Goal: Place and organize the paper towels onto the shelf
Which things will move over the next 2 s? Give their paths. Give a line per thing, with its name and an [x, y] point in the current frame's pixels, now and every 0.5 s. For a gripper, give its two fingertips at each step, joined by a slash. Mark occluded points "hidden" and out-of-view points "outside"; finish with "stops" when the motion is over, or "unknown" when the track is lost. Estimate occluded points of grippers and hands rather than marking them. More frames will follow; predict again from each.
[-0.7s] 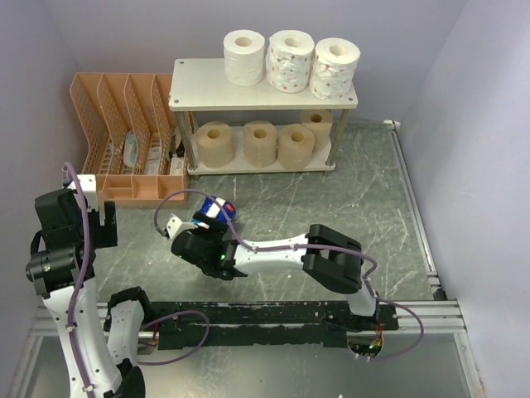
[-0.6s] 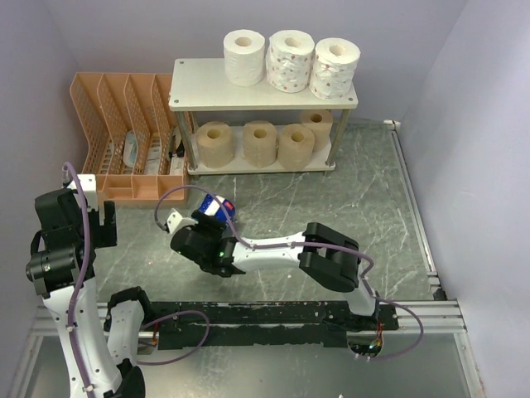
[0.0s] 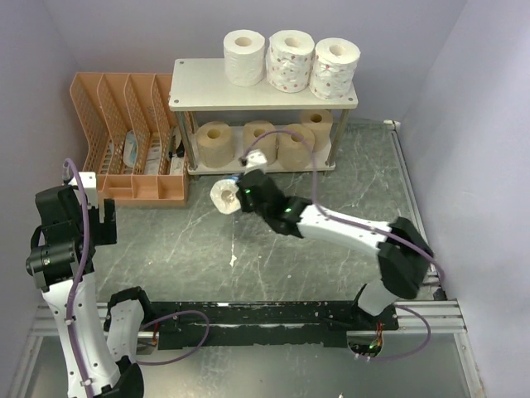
blue-wrapped paper towel roll: [229, 193] [189, 110] [187, 60] [201, 63] [203, 66]
robot's left gripper: [67, 232]/[106, 229] [68, 230]/[107, 227] [64, 227]/[104, 223] [63, 226]/[103, 222] [59, 223]/[100, 219]
robot's right gripper: [238, 194]/[240, 194] [210, 130]/[211, 131] [200, 56]/[201, 58] [214, 72]/[217, 75] [206, 53]/[224, 80]

